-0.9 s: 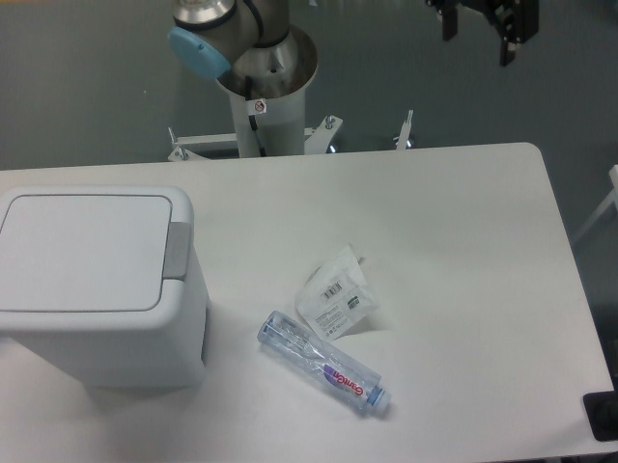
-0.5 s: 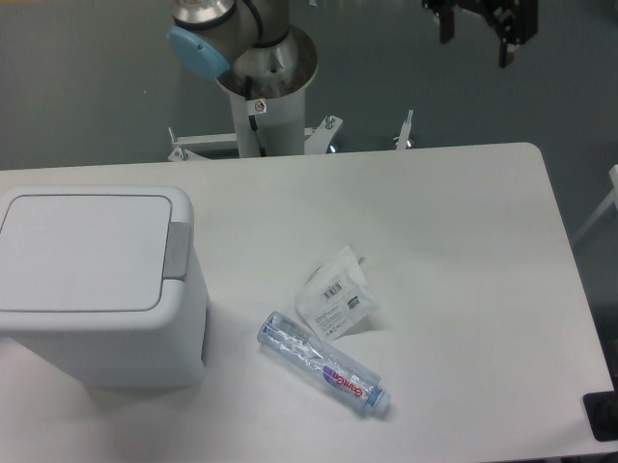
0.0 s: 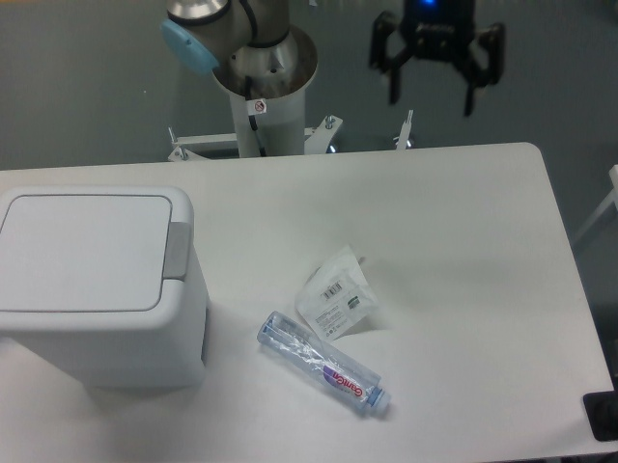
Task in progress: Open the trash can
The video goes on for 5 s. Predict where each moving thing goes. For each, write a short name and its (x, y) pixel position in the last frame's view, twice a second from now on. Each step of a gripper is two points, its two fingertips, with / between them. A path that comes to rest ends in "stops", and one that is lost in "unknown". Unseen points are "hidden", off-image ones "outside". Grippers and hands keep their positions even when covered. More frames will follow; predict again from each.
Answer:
gripper: (473, 109)/(403, 99) (370, 194)/(296, 190) (289, 246)/(212, 245) (258, 260)/(182, 257) (253, 263)/(178, 260) (254, 268)/(181, 265) (255, 270)/(181, 267) (253, 270)/(180, 267) (246, 273)/(172, 268) (256, 270)/(183, 265) (263, 269)/(190, 265)

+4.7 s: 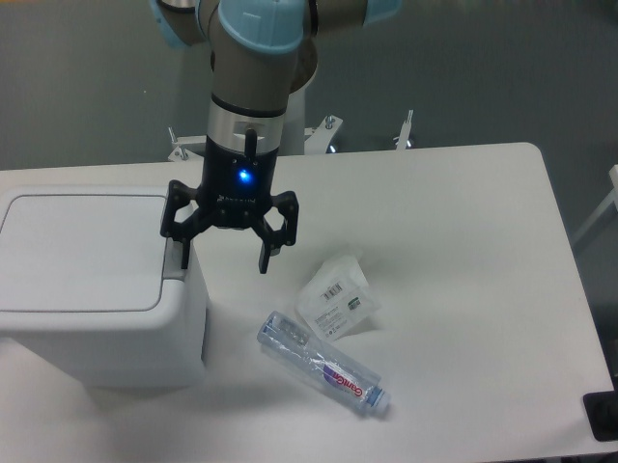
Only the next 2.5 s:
gripper: (259, 269)/(187, 265) (263, 269)/(191, 265) (263, 269)/(190, 265) (263, 269)/(191, 266) (267, 269)/(195, 266) (287, 241)/(212, 238)

